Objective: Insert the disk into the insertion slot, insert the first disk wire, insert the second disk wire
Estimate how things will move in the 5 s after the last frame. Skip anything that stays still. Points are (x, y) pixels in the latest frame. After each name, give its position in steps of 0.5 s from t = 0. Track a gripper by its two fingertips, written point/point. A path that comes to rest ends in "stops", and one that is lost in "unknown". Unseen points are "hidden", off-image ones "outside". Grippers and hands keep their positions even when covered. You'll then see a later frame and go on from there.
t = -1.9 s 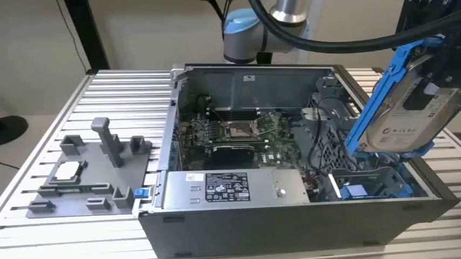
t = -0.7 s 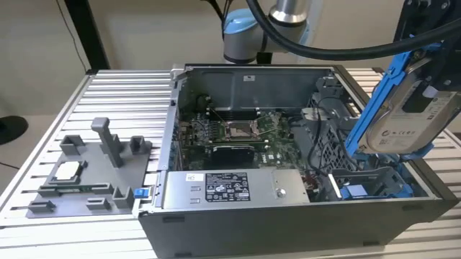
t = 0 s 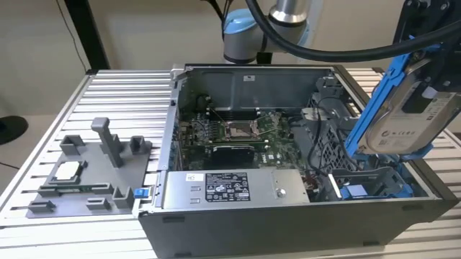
hard disk in blue caddy: (410, 106) (409, 108) (407, 110) (406, 112) (405, 114) (404, 116) (403, 118) (402, 119) (401, 121) (400, 123) (399, 124)
gripper: (403, 104)/(403, 104) (401, 107)/(401, 107) (400, 109)/(400, 109) (398, 112)/(398, 112) (397, 114)/(397, 114) (396, 115)/(396, 115) (395, 117)/(395, 117) (394, 118)/(394, 118) (393, 119)/(393, 119) (392, 121)/(392, 121) (391, 123)/(391, 123)

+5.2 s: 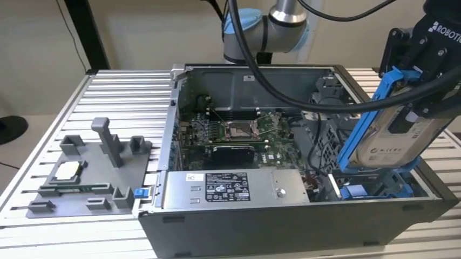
hard disk in blue caddy: (398, 125) (398, 126) (397, 126) (397, 127) (396, 128) (395, 129) (396, 131) (397, 132) stops
gripper: (390, 124)/(390, 124) (390, 124)/(390, 124) (390, 125)/(390, 125) (389, 126)/(389, 126) (389, 126)/(389, 126) (388, 128)/(388, 128) (387, 130)/(387, 130) (389, 132)/(389, 132) stops

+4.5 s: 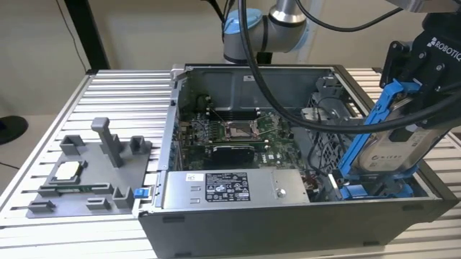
hard disk in blue caddy: (398, 134) (398, 135) (397, 136) (396, 137) (396, 138) (395, 140) (395, 140) (394, 141) (393, 142) (391, 144) (389, 146)
gripper: (391, 132)/(391, 132) (390, 133)/(390, 133) (390, 133)/(390, 133) (389, 136)/(389, 136) (388, 138)/(388, 138) (388, 138)/(388, 138) (388, 139)/(388, 139) (387, 140)/(387, 140) (386, 141)/(386, 141) (384, 141)/(384, 141) (382, 143)/(382, 143)

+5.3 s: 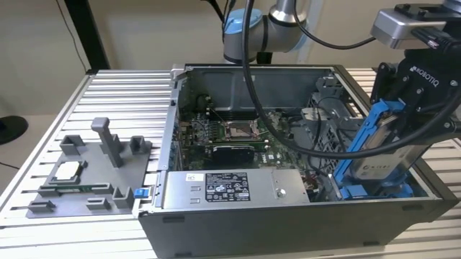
hard disk in blue caddy: (388, 147) (386, 150) (384, 153) (382, 155) (380, 157) (378, 159) (376, 163) (371, 171) (366, 179) (362, 186) (358, 193)
gripper: (381, 144)/(381, 144) (378, 147)/(378, 147) (375, 150)/(375, 150) (373, 153)/(373, 153) (373, 153)/(373, 153) (372, 155)/(372, 155) (369, 159)/(369, 159) stops

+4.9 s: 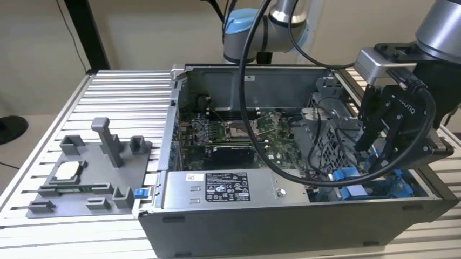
gripper: (368, 160)/(368, 160) (360, 133)/(390, 177) (365, 124)/(397, 167) (367, 121)/(400, 164) (369, 120)/(403, 163) (367, 117)/(399, 158) (365, 114)/(396, 154) stops

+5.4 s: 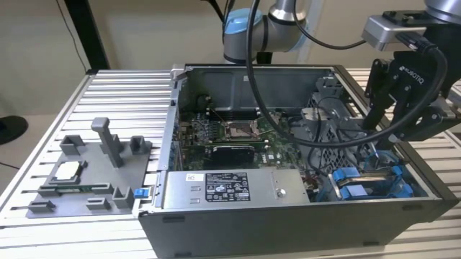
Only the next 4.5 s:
gripper: (365, 114)/(395, 153) (367, 114)/(397, 154) (367, 114)/(397, 153) (367, 114)/(396, 153) (368, 114)/(395, 153) (367, 114)/(394, 154) (375, 139)/(375, 139) stops

